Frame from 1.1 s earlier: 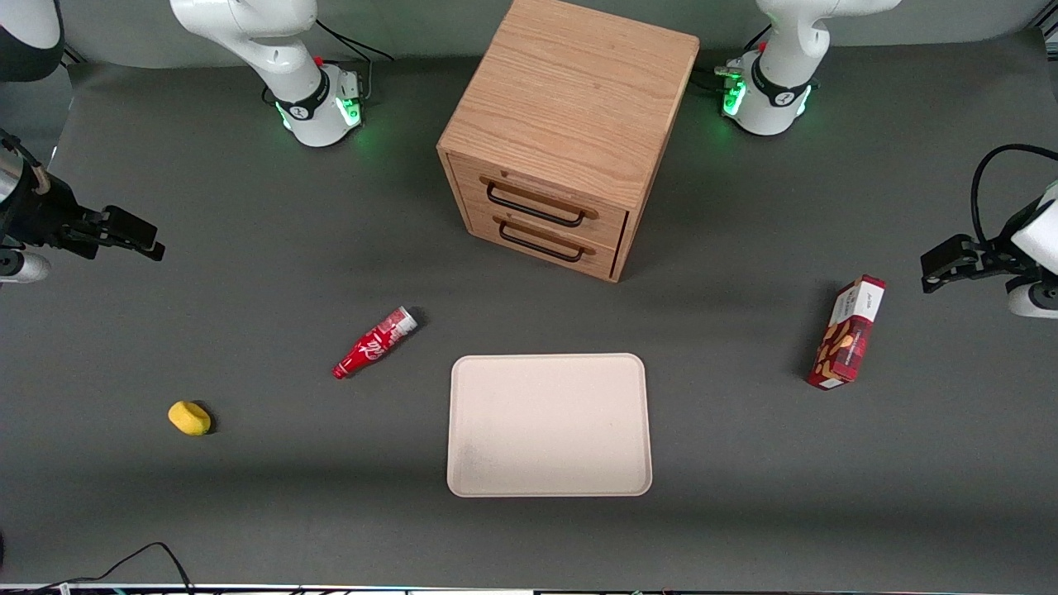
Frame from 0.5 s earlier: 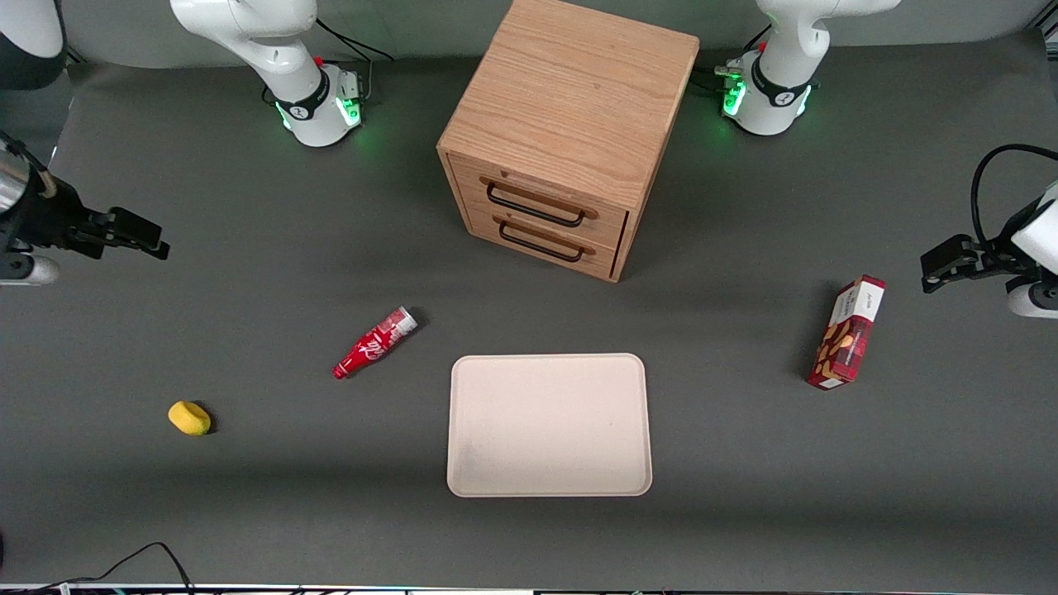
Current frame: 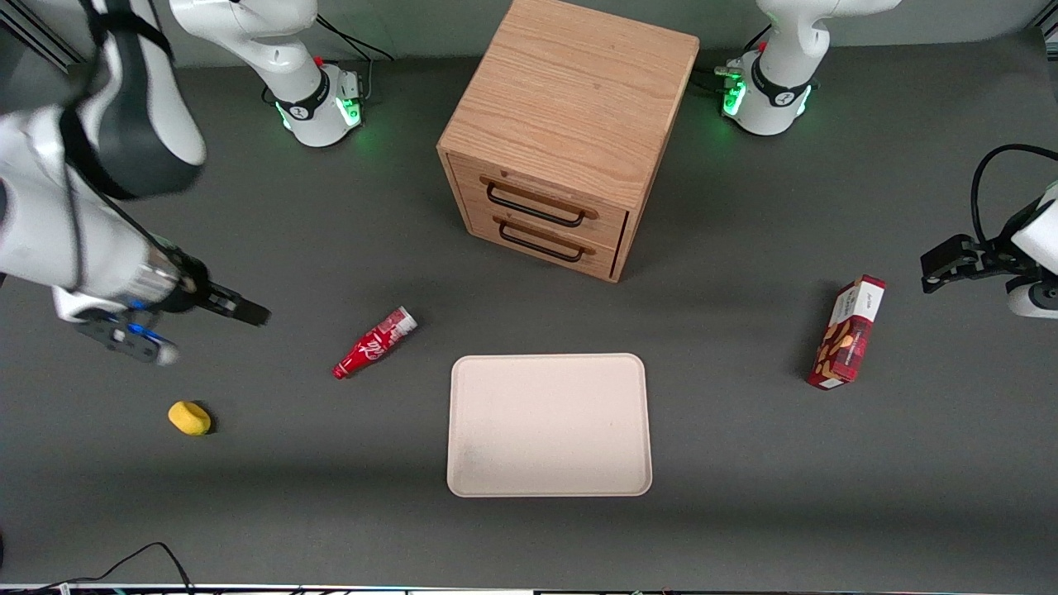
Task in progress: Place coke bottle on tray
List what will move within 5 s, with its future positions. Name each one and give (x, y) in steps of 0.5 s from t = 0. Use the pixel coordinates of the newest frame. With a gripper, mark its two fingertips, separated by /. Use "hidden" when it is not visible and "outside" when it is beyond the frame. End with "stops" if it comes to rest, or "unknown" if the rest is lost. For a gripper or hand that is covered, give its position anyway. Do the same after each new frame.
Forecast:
red coke bottle: (377, 342) (377, 342) (377, 342) (377, 342) (374, 348) (367, 370) (417, 394) (438, 400) (456, 404) (467, 409) (465, 415)
gripper: (224, 299)/(270, 321) (309, 327)/(341, 357) (356, 326)/(381, 358) (366, 326)/(389, 357) (374, 337)/(387, 355) (359, 361)/(378, 380) (398, 390)/(427, 397) (428, 429)/(456, 424) (444, 410)/(469, 402) (458, 409)/(482, 404) (456, 416)/(480, 413)

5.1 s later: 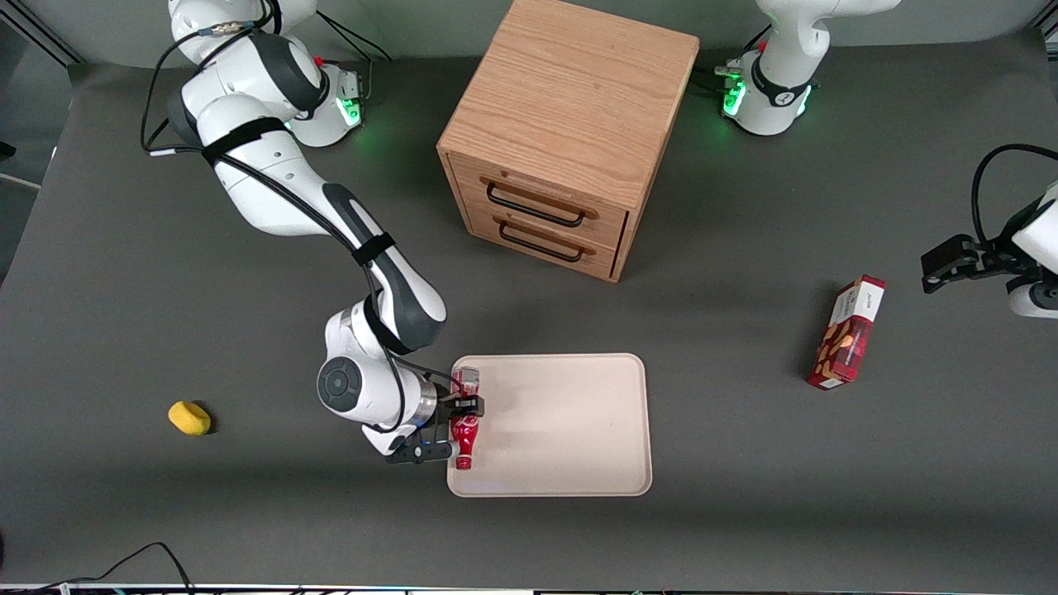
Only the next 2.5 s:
red coke bottle: (465, 416) (480, 415) stops
gripper: (457, 415)/(481, 412) (450, 414)/(490, 409) (451, 416)/(492, 411) (393, 429)/(441, 424) (233, 375)/(285, 378) (156, 271)/(212, 277)

